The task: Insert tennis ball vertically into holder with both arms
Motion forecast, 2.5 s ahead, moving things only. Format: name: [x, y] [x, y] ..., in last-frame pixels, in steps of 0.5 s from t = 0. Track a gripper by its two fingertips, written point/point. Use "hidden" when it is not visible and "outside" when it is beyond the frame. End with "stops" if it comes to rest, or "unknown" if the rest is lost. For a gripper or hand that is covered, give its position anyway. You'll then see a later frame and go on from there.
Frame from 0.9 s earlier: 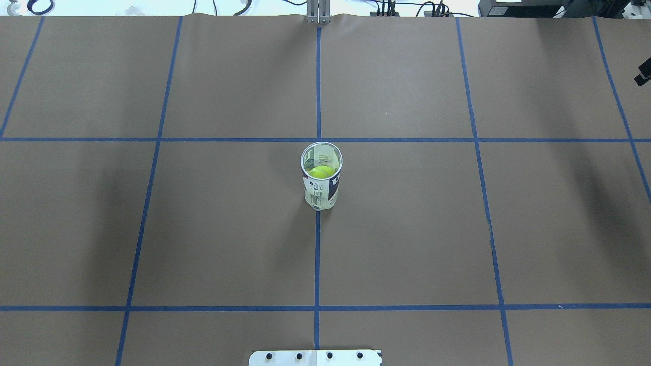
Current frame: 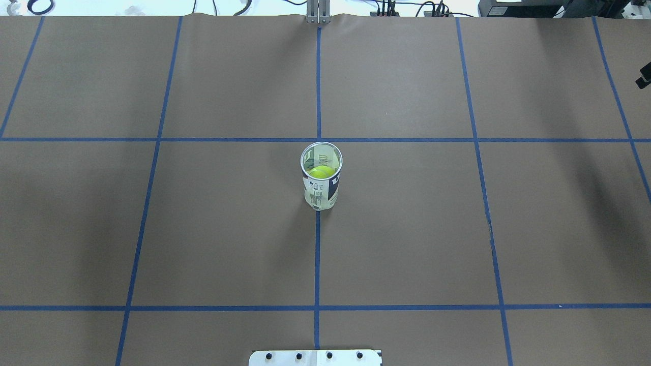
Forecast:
robot's right gripper: [639, 86]/outside [639, 86]/outside [642, 92]/outside [644, 96]/outside [646, 98]/outside [650, 104]/outside

